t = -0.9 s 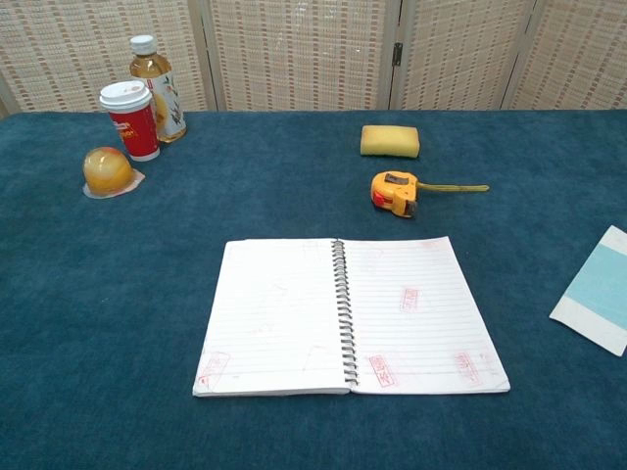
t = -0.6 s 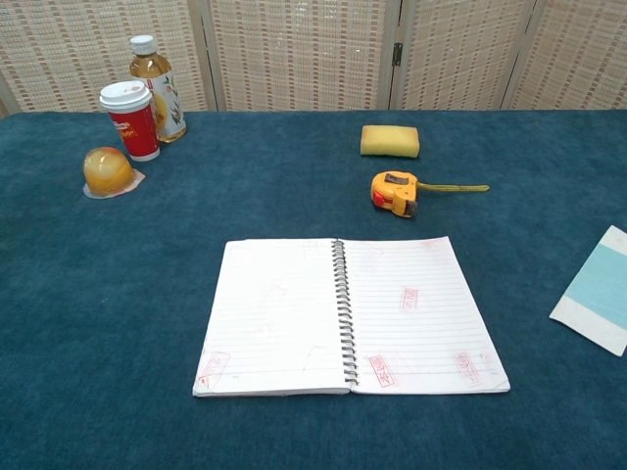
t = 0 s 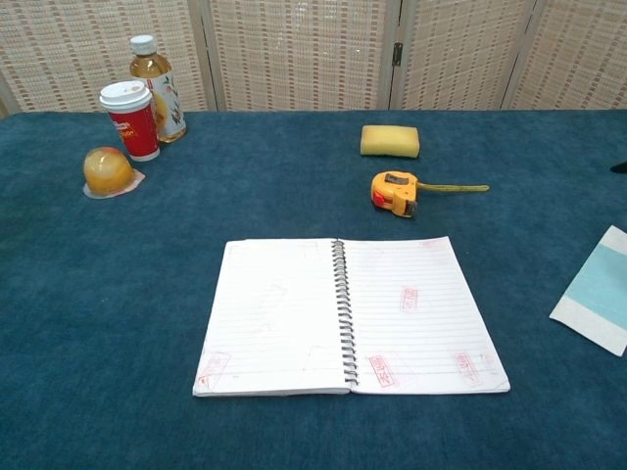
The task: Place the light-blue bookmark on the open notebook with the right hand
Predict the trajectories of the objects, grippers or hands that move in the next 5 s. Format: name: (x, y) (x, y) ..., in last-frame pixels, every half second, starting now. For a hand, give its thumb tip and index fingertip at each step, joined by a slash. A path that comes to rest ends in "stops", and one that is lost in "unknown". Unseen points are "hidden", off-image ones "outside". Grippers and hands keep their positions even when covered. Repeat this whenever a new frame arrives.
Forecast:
light-blue bookmark: (615, 287) (615, 287) (615, 287) (615, 287) (618, 288) (564, 252) (465, 261) (405, 290) (406, 313) (404, 316) (393, 314)
right robot hand: outside (625, 299)/(598, 267) (625, 307)/(572, 269) (625, 313)/(572, 278) (625, 316)/(582, 283) (582, 280)/(529, 245) (491, 281)/(432, 251) (435, 308)/(372, 286) (436, 327)/(373, 311) (433, 330)/(372, 315) (430, 332)/(346, 309)

